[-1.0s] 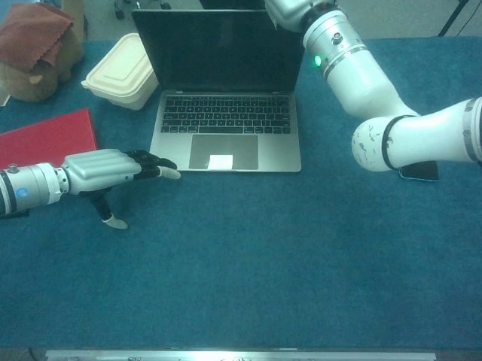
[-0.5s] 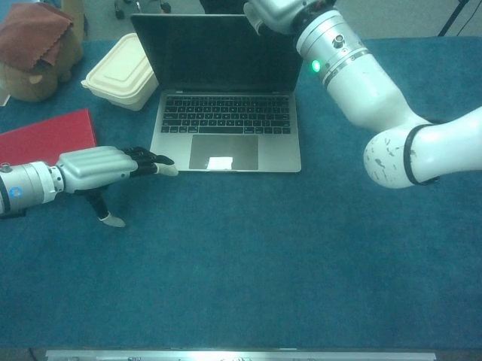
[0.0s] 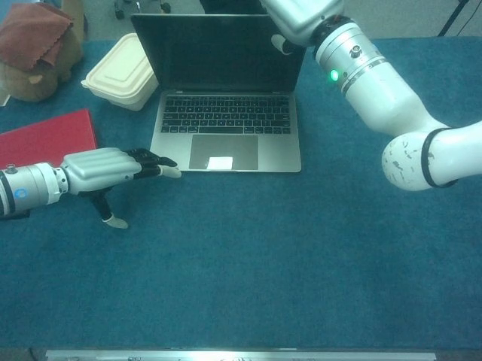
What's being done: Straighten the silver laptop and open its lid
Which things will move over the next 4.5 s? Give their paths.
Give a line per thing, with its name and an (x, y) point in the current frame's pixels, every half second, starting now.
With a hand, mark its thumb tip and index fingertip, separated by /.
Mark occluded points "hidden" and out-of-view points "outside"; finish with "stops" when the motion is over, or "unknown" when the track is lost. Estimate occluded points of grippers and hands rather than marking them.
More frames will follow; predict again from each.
silver laptop: (224, 92) (224, 89) (224, 83) stops
left robot hand: (126, 226)/(179, 175) (127, 227)/(180, 176) (127, 228)/(180, 176) (123, 226)/(177, 174) (107, 209)/(157, 151) (58, 166)/(93, 93) (0, 129)/(4, 41) outside outside outside
right robot hand: (275, 39)/(249, 20) (291, 20)/(270, 11) (305, 4)/(284, 0) (309, 2)/(290, 0) (297, 2)/(288, 0) outside outside outside outside outside

